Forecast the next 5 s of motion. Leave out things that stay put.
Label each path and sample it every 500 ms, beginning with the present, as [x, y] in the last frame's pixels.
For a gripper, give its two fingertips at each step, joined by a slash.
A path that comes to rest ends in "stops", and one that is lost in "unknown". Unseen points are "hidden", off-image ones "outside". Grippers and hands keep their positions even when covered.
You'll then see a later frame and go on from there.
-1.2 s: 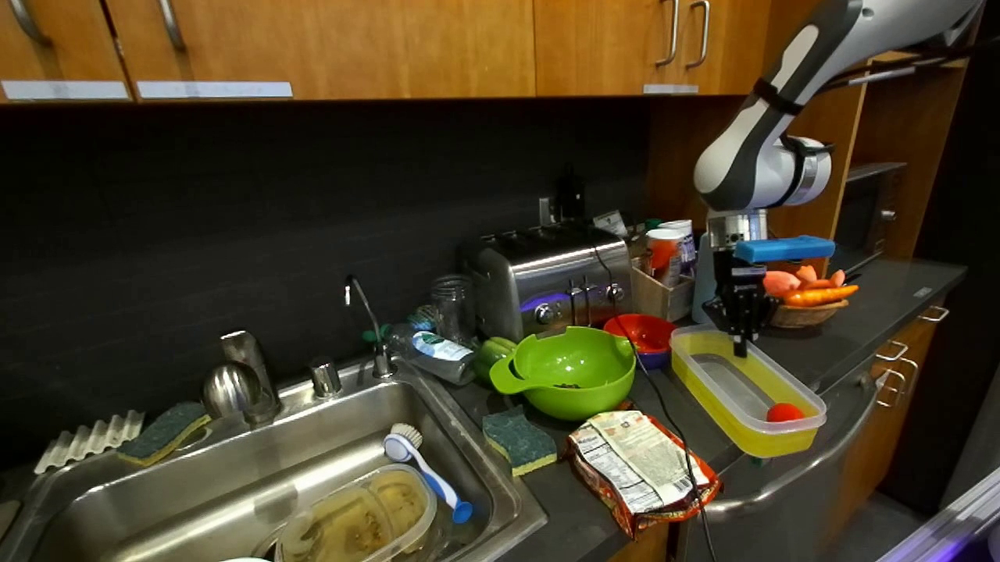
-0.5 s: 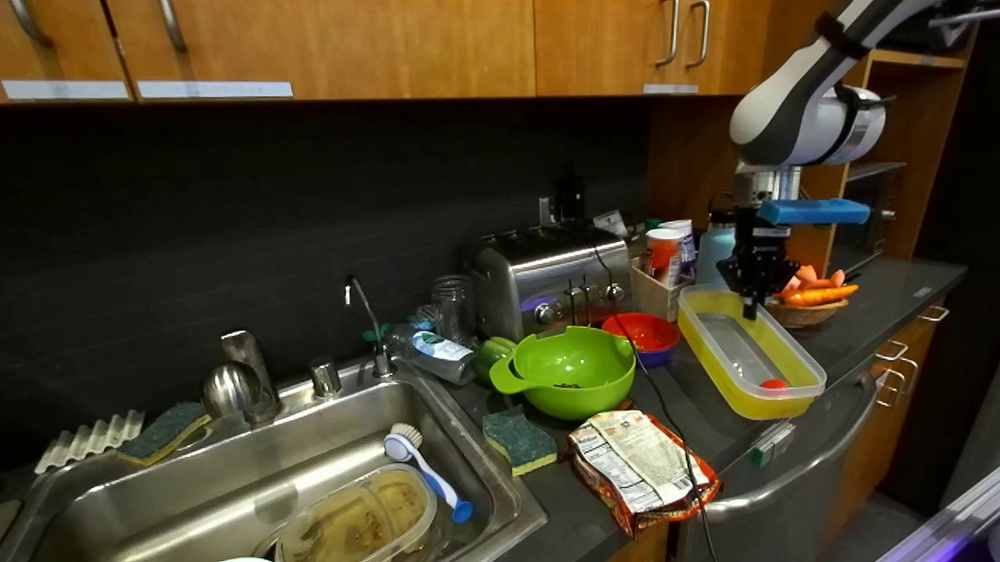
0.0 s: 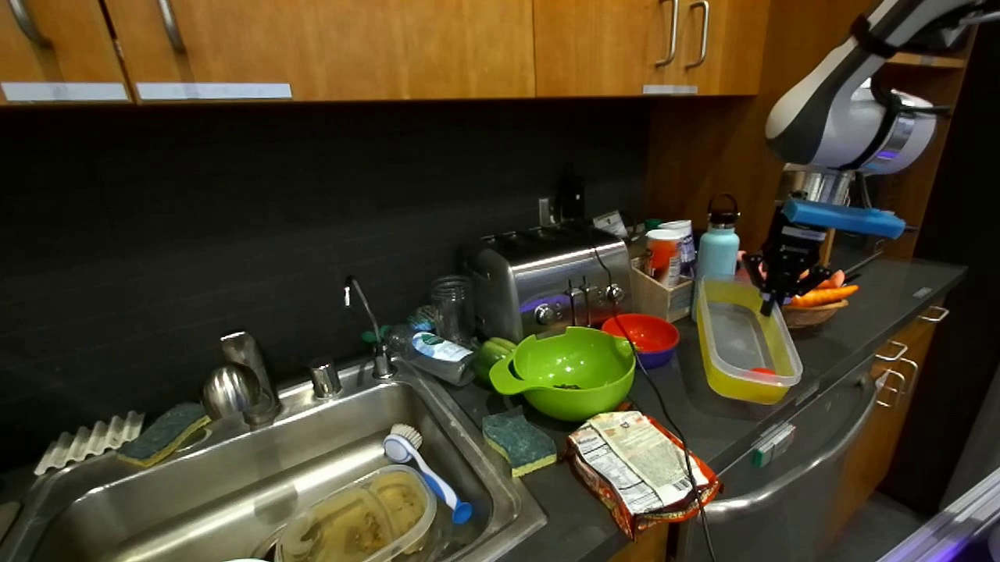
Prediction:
small red tomato: [762, 379] [762, 373] [761, 367] [754, 374] [752, 389] [739, 381] [726, 372] [719, 370] stops
gripper: [772, 317]/[767, 316] [779, 319]/[774, 318] [802, 319]/[797, 317] [800, 330]/[795, 328] [799, 351]/[794, 349] [781, 349]/[776, 346] [760, 335]/[756, 331] [776, 353]/[772, 350] [794, 363]/[774, 349] [802, 360]/[766, 337] [804, 361]/[766, 337]

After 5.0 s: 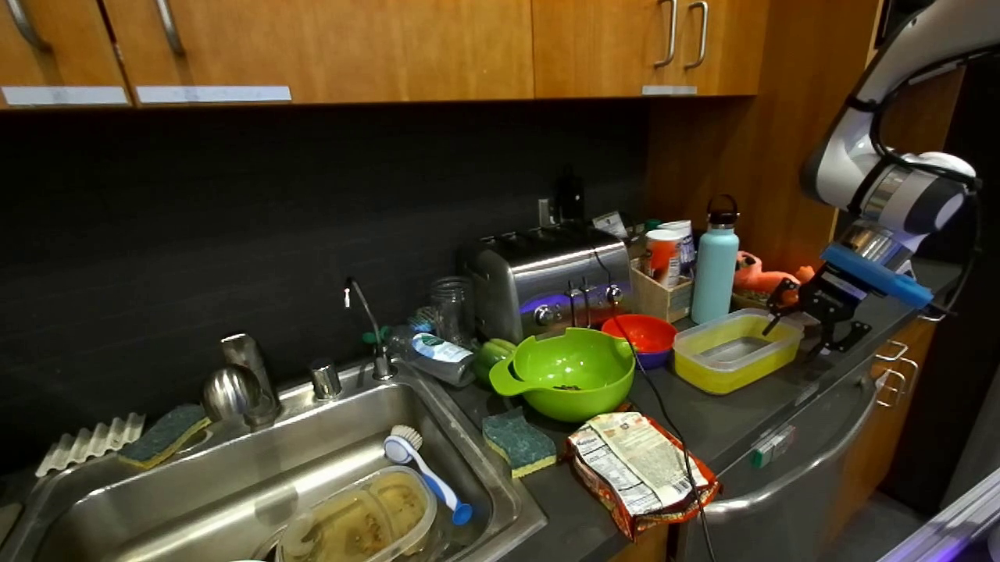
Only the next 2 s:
yellow translucent plastic container: [737, 351] [739, 350] [733, 349] [725, 349] [717, 348]
gripper: [804, 361]/[766, 337] [804, 356]/[756, 328] [766, 344]/[715, 328] [772, 329]/[719, 319] [766, 305]/[713, 296]

